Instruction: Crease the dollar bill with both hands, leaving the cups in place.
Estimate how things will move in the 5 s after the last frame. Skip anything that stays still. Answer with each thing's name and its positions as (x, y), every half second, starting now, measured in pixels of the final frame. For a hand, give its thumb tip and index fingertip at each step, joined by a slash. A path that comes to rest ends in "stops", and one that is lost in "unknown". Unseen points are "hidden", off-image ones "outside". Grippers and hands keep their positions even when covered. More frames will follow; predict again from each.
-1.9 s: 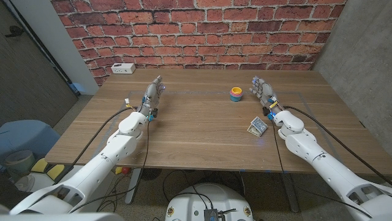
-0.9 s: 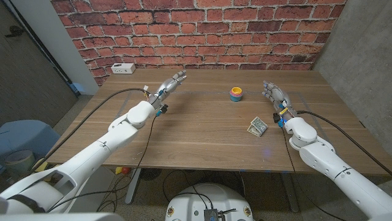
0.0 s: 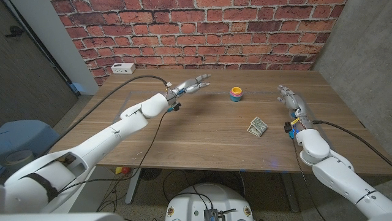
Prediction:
left hand: (206, 85)/(210, 76) (215, 90)/(219, 81) (223, 96)/(227, 87) (230, 102)/(233, 92) (233, 108)/(235, 99) (236, 115)/(239, 106) (238, 121)/(242, 113) (241, 127)/(245, 118) (242, 135)/(249, 126) (243, 140)/(253, 132) (245, 141)/(254, 132)
right hand: (286, 95)/(280, 86) (291, 99)/(286, 90) (295, 104)/(292, 93) (299, 108)/(296, 97) (300, 112)/(297, 101) (298, 117)/(296, 106) (297, 121)/(295, 111) (295, 123)/(294, 113) (293, 124)/(292, 114) (288, 125)/(284, 115) (282, 124)/(275, 114)

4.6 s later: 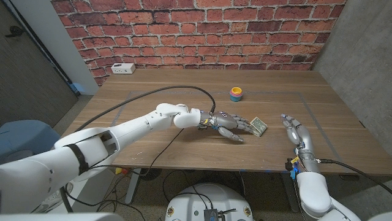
left hand: (243, 141)/(253, 132) (246, 141)/(254, 132) (249, 140)/(255, 132) (250, 140)/(255, 132) (251, 139)/(255, 132) (251, 140)/(255, 133) (251, 141)/(255, 133) (250, 141)/(255, 134) (248, 140)/(252, 133) (245, 140)/(248, 132) (240, 135)/(242, 128)
right hand: (287, 125)/(282, 115) (280, 123)/(274, 114) (273, 120)/(265, 113) (266, 120)/(258, 114) (260, 120)/(255, 115) (259, 120)/(256, 119) (258, 122)/(255, 122) (257, 123)/(254, 124) stops

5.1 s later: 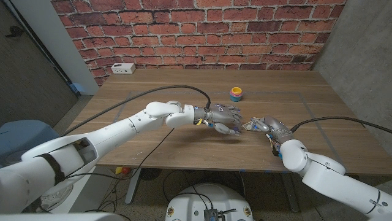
left hand: (239, 134)/(241, 127) (241, 133)/(246, 126) (244, 136)/(250, 128) (243, 143)/(254, 130) (243, 144)/(252, 130) (242, 142)/(249, 129) (242, 136)/(242, 126) (240, 120)/(241, 108) (229, 100)/(230, 91) (213, 85)/(217, 78) (197, 78)/(204, 72)
right hand: (254, 123)/(252, 124) (254, 123)/(252, 124) (254, 123)/(252, 124) (255, 123)/(252, 124) (254, 123)/(252, 124) (254, 122)/(252, 123) (254, 121)/(252, 120) (255, 121)/(252, 119) (256, 120)/(252, 118) (259, 119)/(253, 115) (264, 115)/(256, 107)

